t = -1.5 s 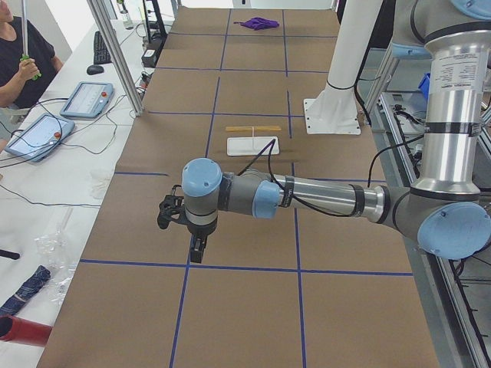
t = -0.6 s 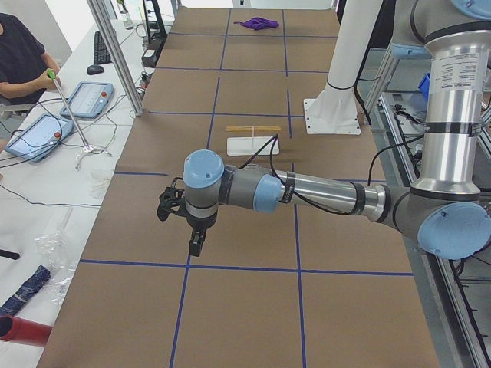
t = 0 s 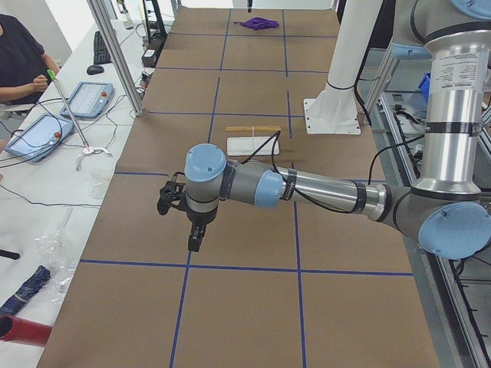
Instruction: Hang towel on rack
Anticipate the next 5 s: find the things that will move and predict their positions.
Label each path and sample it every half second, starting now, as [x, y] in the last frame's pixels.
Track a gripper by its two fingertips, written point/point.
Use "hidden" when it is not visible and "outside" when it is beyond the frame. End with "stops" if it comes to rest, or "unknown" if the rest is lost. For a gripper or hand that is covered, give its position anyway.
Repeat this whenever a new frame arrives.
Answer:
purple towel: [258, 24] [258, 24] [258, 24] [258, 24] [258, 24] [256, 23] [253, 23] [240, 23] [222, 23] [203, 24] [204, 31]
robot's left gripper: [196, 247]/[204, 221] [196, 247]/[204, 220] [196, 247]/[204, 220] [195, 246]/[204, 219] [195, 244]/[204, 218] [195, 243]/[204, 217] [195, 243]/[204, 216] [195, 243]/[204, 217] [194, 242]/[203, 215] [177, 226]/[190, 202] [161, 186]/[171, 162]
robot's right gripper: [249, 14]/[248, 9] [256, 21]/[254, 15] [259, 25]/[257, 19] [261, 26]/[259, 20] [261, 27]/[260, 21] [260, 26]/[259, 25] [256, 24]/[256, 23] [241, 10]/[240, 9] outside [198, 16]/[198, 15] [206, 26]/[206, 25]

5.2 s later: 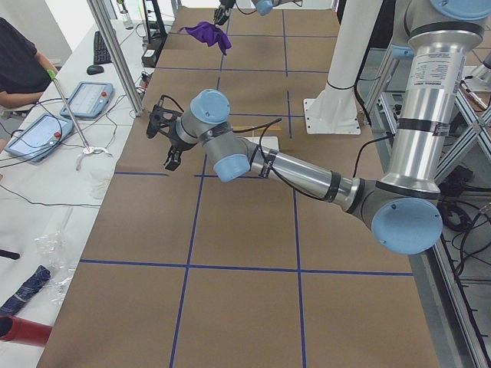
purple towel: [209, 35] [218, 46] [227, 58] [233, 66] [233, 65] [234, 65] [235, 66] [235, 67] [232, 73] [230, 80] [225, 83]
robot's left gripper: [166, 164]/[173, 139] [184, 116]/[184, 91] [206, 83]/[206, 60] [216, 64]/[216, 42] [213, 63]/[212, 42] [213, 62]/[212, 42] [217, 58]/[216, 48] [218, 53]/[218, 52] stops
robot's right gripper: [213, 32]/[213, 32] [228, 51]/[227, 50] [232, 57]/[231, 56] [232, 57]/[231, 56] [234, 56]/[233, 55] [234, 56]/[233, 55] [235, 55]/[233, 55] [235, 55]/[234, 55] [237, 56]/[234, 54] [242, 55]/[233, 50] [249, 46]/[239, 41]

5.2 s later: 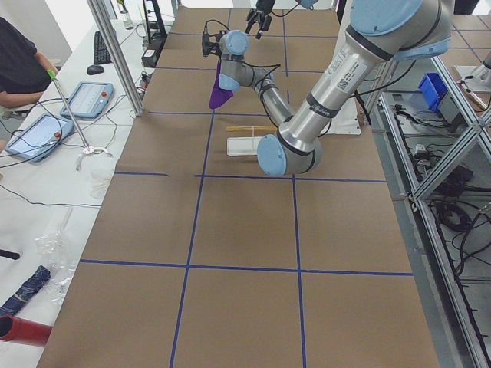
purple towel: [222, 84] [228, 81] [233, 87] [236, 107] [238, 126] [238, 130] [237, 134] stops
robot's left gripper: [219, 49]/[219, 49] [218, 46]/[218, 46] [227, 54]/[227, 53] [229, 78]/[228, 78] [226, 114]/[226, 114] [225, 140]/[225, 140] [230, 145]/[228, 137] [238, 147]/[237, 132] [224, 153]/[228, 139] [195, 174]/[205, 158] [174, 205]/[187, 185]
robot's right gripper: [256, 39]/[246, 33] [253, 24]/[246, 17] [245, 13]/[240, 4] [238, 9]/[236, 2] [238, 10]/[236, 3] [238, 11]/[236, 4] [239, 13]/[236, 6] [239, 14]/[236, 7] [239, 15]/[237, 8] [240, 15]/[238, 8] [241, 12]/[241, 6]

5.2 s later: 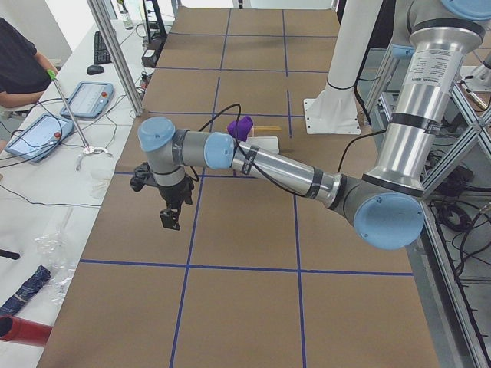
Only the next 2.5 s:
robot's left gripper: [178, 229]/[190, 206] [203, 263]/[212, 237] [210, 267]/[217, 240] [208, 264]/[214, 237] stops

